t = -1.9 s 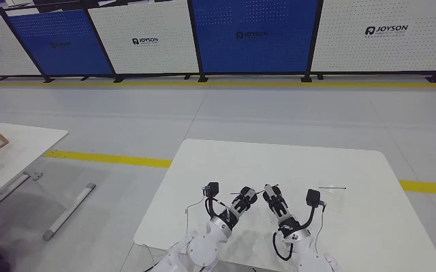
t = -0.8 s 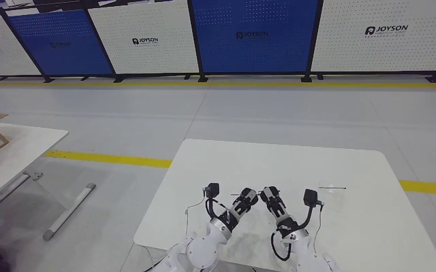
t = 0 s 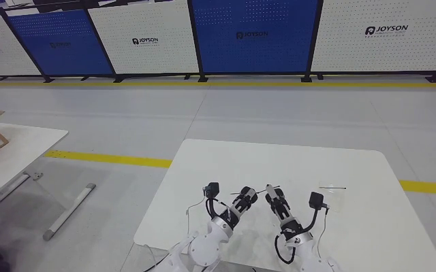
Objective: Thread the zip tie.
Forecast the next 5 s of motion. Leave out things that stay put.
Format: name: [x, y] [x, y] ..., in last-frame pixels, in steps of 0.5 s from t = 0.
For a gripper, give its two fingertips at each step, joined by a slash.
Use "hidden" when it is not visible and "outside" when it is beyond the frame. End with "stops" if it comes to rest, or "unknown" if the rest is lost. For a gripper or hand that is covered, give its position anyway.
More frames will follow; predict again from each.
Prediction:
right gripper: [268, 185]/[272, 193] [270, 188]/[272, 190] [270, 188]/[271, 191] [272, 189]/[273, 191] [274, 189]/[275, 192] [273, 190]/[274, 193] [271, 190]/[272, 193] [272, 191]/[273, 193] [273, 191]/[275, 194] [271, 192]/[272, 194] [273, 192]/[284, 201]

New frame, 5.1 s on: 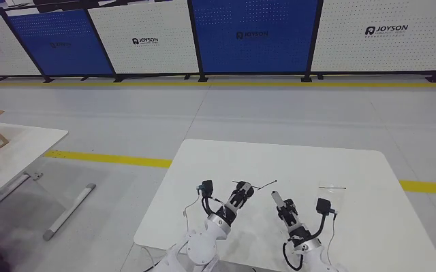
black zip tie: [246, 184] [245, 183] [251, 184] [254, 186] [257, 187] [259, 188] stops
black zip tie: [265, 186] [263, 183] [269, 184] [272, 186] [275, 188] [277, 188] [278, 192] stops
left gripper: [249, 184]/[249, 187] [247, 183]/[247, 186] [253, 184]/[254, 187] [256, 186]/[257, 189] [259, 187]/[260, 190] [261, 188]/[261, 191] stops
right gripper: [273, 192]/[287, 203] [277, 192]/[298, 202] [274, 197]/[307, 202] [269, 198]/[300, 199] [263, 198]/[294, 195] [268, 197]/[279, 195] [269, 197]/[278, 195] [269, 197]/[276, 195] [270, 197]/[274, 195] [269, 197]/[273, 196] [273, 197]/[288, 197]

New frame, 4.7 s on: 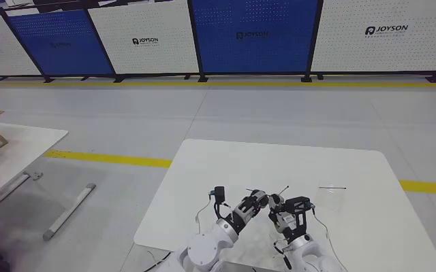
black zip tie: [279, 194] [277, 191] [275, 188] [275, 187] [275, 186] [277, 187] stops
right gripper: [269, 197]/[272, 196] [276, 197]/[299, 198] [280, 196]/[317, 199] [274, 196]/[305, 196] [269, 195]/[292, 192] [267, 195]/[286, 191] [269, 195]/[283, 191] [272, 195]/[280, 191] [275, 194]/[278, 193] [273, 195]/[277, 193] [270, 194]/[281, 191]

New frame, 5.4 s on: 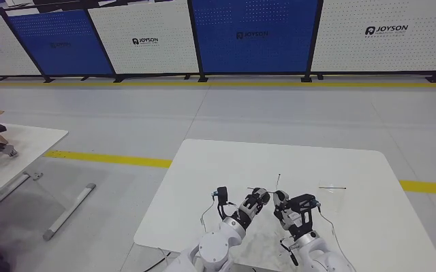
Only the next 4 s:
black zip tie: [262, 190] [262, 190] [262, 188] [260, 186] [264, 186] [263, 185] [264, 183] [245, 176] [240, 177]
black zip tie: [277, 187] [277, 189] [277, 190] [273, 190] [274, 191] [272, 190] [272, 190] [259, 183] [253, 184]
left gripper: [265, 190]/[266, 192] [265, 189]/[266, 192] [266, 188]/[266, 190] [264, 186]/[265, 189] [268, 186]/[269, 188] [268, 185]/[269, 187] [267, 183]/[268, 186] [247, 175]/[249, 178] [243, 177]/[244, 179]
right gripper: [275, 194]/[277, 192] [275, 194]/[277, 192] [275, 194]/[277, 192] [275, 195]/[277, 194] [275, 196]/[277, 194] [273, 195]/[276, 194] [272, 194]/[277, 193] [286, 194]/[315, 192] [296, 194]/[325, 195]

